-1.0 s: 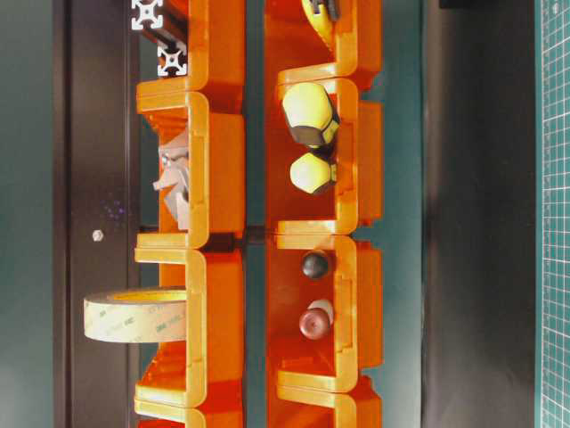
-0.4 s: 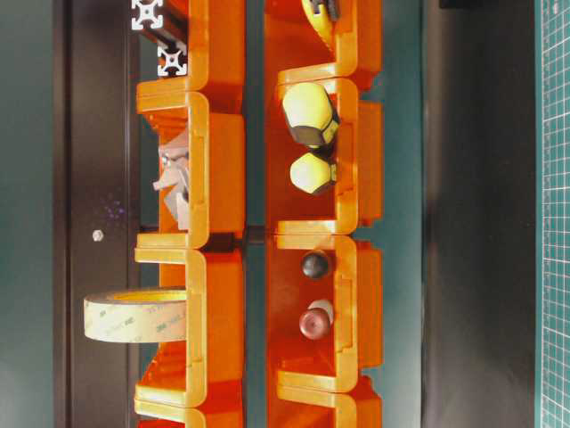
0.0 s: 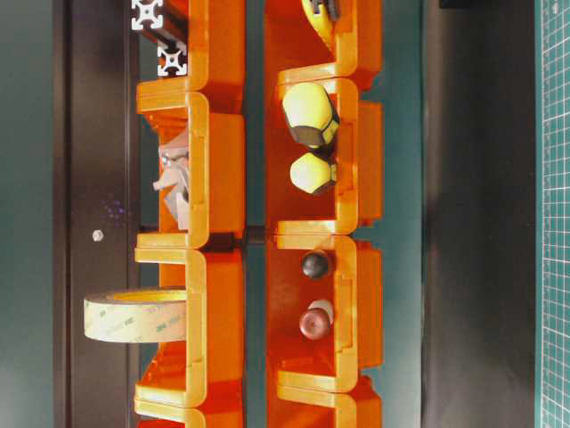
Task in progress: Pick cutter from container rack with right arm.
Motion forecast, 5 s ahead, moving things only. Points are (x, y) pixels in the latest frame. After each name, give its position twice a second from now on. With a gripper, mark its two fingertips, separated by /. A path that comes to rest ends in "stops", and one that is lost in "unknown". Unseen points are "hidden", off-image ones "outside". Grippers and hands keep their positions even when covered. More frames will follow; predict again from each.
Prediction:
yellow utility cutter: (322, 16) (322, 16) (322, 16) (322, 16) (322, 16) (322, 16) (320, 17) (304, 18) (254, 6) (103, 34) (386, 135)
black robot gripper: outside outside outside outside outside (289, 7)/(333, 2) (301, 6)/(333, 16) (275, 3)/(308, 13) outside outside (289, 120)/(399, 105)

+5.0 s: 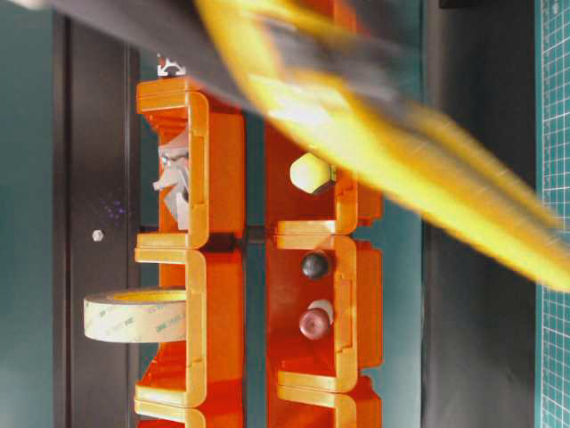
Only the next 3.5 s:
yellow utility cutter: (387, 136) (487, 288) hidden hidden hidden hidden hidden hidden
black robot gripper: (289, 120)/(399, 105) (428, 287)/(502, 296) (532, 253)/(552, 180) (568, 241)/(568, 140) (568, 242)/(568, 142) (568, 219)/(568, 183) (568, 133)/(568, 108) (371, 55)/(380, 42)

